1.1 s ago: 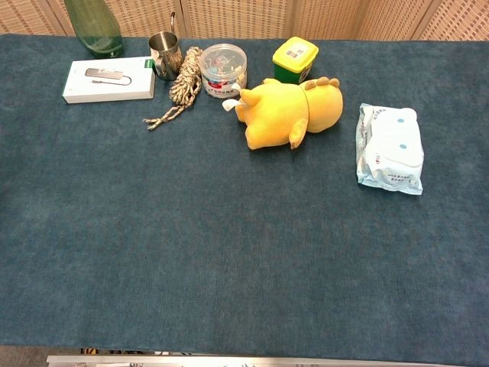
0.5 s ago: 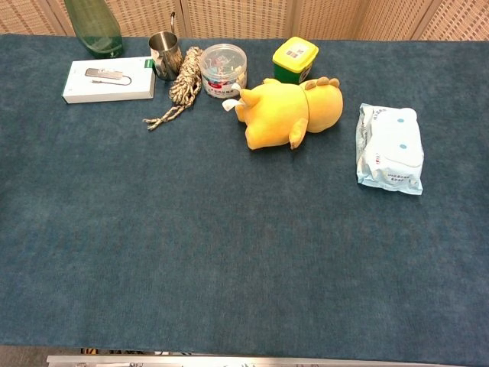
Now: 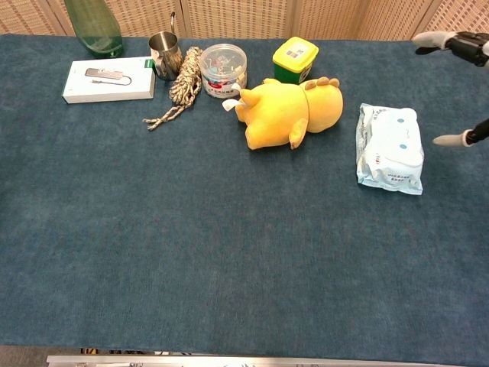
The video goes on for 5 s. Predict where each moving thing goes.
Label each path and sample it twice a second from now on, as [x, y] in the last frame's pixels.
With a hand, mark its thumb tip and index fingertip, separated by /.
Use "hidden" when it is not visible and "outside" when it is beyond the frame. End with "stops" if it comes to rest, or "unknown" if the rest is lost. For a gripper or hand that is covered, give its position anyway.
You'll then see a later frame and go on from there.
right robot hand: [435, 141]/[414, 40] [337, 118]/[325, 42] [275, 105]/[266, 49] [239, 112]/[233, 63] [214, 124]/[210, 79] [206, 140]/[200, 95] [203, 146]/[193, 97] [206, 132]/[196, 81] [207, 141]/[198, 92] [196, 164]/[184, 115] [189, 154]/[172, 96]

